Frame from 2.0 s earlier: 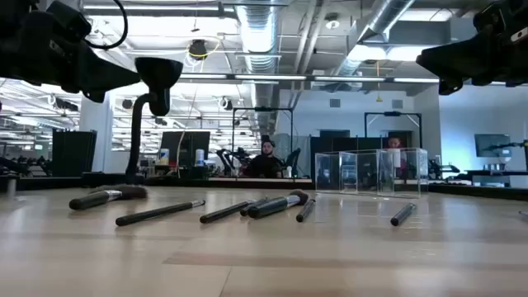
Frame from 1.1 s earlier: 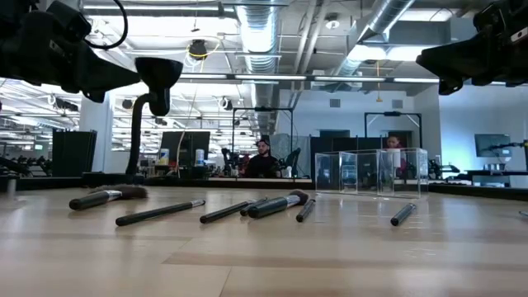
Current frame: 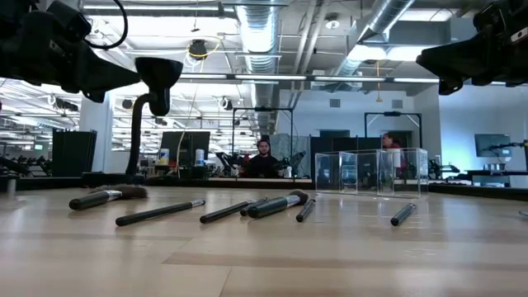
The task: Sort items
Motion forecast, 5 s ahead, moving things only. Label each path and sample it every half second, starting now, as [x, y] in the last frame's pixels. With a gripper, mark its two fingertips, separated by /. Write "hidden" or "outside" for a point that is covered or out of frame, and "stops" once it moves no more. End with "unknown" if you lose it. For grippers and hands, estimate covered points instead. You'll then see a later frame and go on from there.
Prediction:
robot's left gripper: [139, 80]/[139, 80] [139, 80]/[139, 80] [142, 58]/[142, 58] [145, 53]/[145, 52] [183, 35]/[184, 32] [208, 88]/[205, 82] [199, 111]/[195, 105] [186, 109]/[179, 101] [182, 104]/[173, 95] [182, 103]/[173, 96] [183, 108]/[174, 101]
robot's right gripper: [421, 57]/[416, 60] [421, 57]/[416, 60] [421, 57]/[416, 60] [421, 57]/[416, 60] [421, 57]/[416, 60] [421, 57]/[416, 60] [421, 57]/[416, 60] [421, 57]/[416, 60] [421, 42]/[416, 46] [422, 26]/[417, 33] [405, 29]/[400, 37]

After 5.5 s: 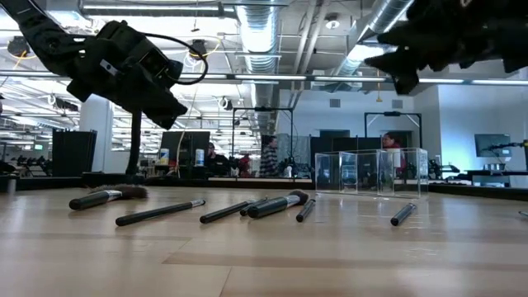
fan makeup brush: [108, 196] [108, 196] [108, 196] [108, 196] [108, 196] [107, 196] [84, 196] [107, 194] [143, 186] [147, 183] [150, 180]
robot's left gripper: [184, 112]/[176, 105] [178, 111]/[167, 103] [115, 143]/[92, 138] [107, 178]/[81, 177] [126, 200]/[101, 200] [109, 195]/[90, 194] [121, 212]/[101, 211] [152, 199]/[146, 199] [180, 188]/[177, 189] [186, 183]/[183, 184] [187, 183]/[183, 184]
robot's right gripper: [378, 42]/[365, 62] [370, 90]/[353, 105] [323, 69]/[313, 78] [308, 44]/[301, 55] [308, 45]/[301, 55] [308, 47]/[301, 57] [308, 47]/[301, 56] [268, 67]/[266, 77] [206, 155]/[211, 158] [191, 194]/[198, 194] [190, 191]/[194, 191]

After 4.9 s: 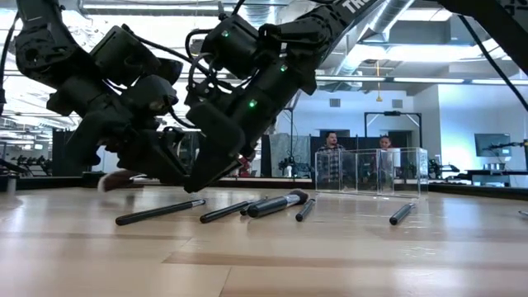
fan makeup brush: [150, 180] [150, 179] [153, 180] [210, 133] [285, 39] [282, 14] [269, 24] [255, 34] [248, 40] [252, 42] [272, 59]
robot's left gripper: [187, 182]/[184, 183] [186, 184]/[181, 185] [193, 168]/[187, 170] [207, 88]/[202, 85] [203, 42]/[200, 34] [248, 36]/[249, 30] [261, 39]/[263, 32] [260, 30]/[262, 21] [261, 29]/[261, 27] [260, 33]/[261, 31] [282, 52]/[283, 51]
robot's right gripper: [190, 190]/[194, 190] [191, 190]/[192, 190] [192, 191]/[194, 191] [244, 124]/[245, 123] [313, 57]/[314, 57] [288, 57]/[289, 58] [269, 59]/[270, 60] [263, 71]/[264, 72] [260, 63]/[262, 65] [293, 71]/[294, 72] [345, 73]/[347, 76]

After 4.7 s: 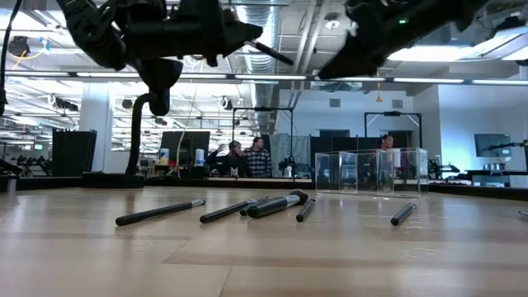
fan makeup brush: [256, 44] [282, 68] [309, 108] [314, 134] [319, 151] stops
robot's left gripper: [263, 33]/[264, 32] [289, 57]/[290, 56] [322, 100]/[323, 100] [322, 124]/[324, 124] [321, 110]/[324, 110] [266, 57]/[268, 55] [227, 75]/[227, 73] [231, 68]/[231, 66] [231, 66]/[232, 63] [234, 58]/[235, 55] [234, 56]/[235, 53]
robot's right gripper: [320, 77]/[321, 79] [347, 72]/[349, 75] [366, 99]/[368, 101] [378, 112]/[381, 113] [373, 110]/[377, 112] [361, 116]/[364, 119] [455, 92]/[437, 109] outside outside outside outside

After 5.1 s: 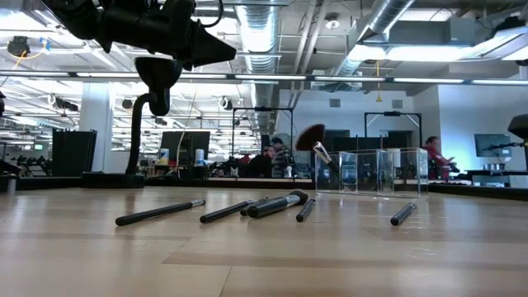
black makeup brush with light tip: hidden [480, 149] [384, 98] [378, 127] [367, 149] [369, 155] [371, 161] [372, 166] stops
robot's right gripper: outside outside [395, 69]/[395, 69] [388, 103]/[388, 103] [376, 131]/[373, 128] [378, 136]/[370, 127] [361, 93]/[355, 89] [419, 47]/[412, 51] [443, 46]/[438, 59] [462, 142]/[453, 154] [469, 210]/[457, 213]

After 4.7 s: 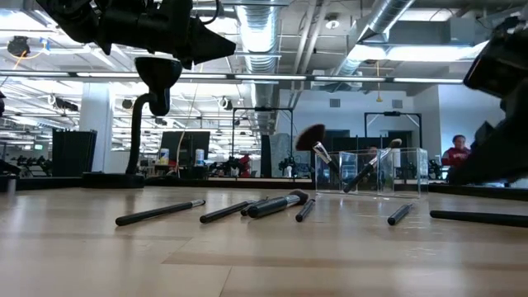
long black makeup brush: [484, 219] [487, 220] [482, 217] [446, 202] [365, 170] [328, 160] [320, 164] [312, 169] [311, 168] [311, 167] hidden
thin black makeup brush: [398, 214] [398, 214] [398, 214] [382, 212] [340, 207] [323, 205] stops
thin black makeup brush: [305, 210] [305, 210] [305, 210] [303, 210] [296, 210] stops
robot's left gripper: [234, 51]/[235, 48] [234, 50]/[235, 46] [235, 45]/[235, 40] [245, 71]/[240, 64] [252, 126]/[250, 123] [272, 141]/[271, 139] [270, 154]/[269, 153] [265, 162]/[264, 161] [265, 161]/[265, 161] [266, 159]/[266, 159] [268, 124]/[268, 124]
robot's right gripper: [462, 172]/[452, 182] [464, 225]/[454, 224] [451, 234]/[449, 233] [374, 184]/[374, 184] [306, 158]/[306, 158] [275, 159]/[275, 159] [271, 163]/[271, 163] [269, 160]/[270, 160] [269, 160]/[269, 160] [268, 152]/[270, 153] [325, 10]/[324, 18]

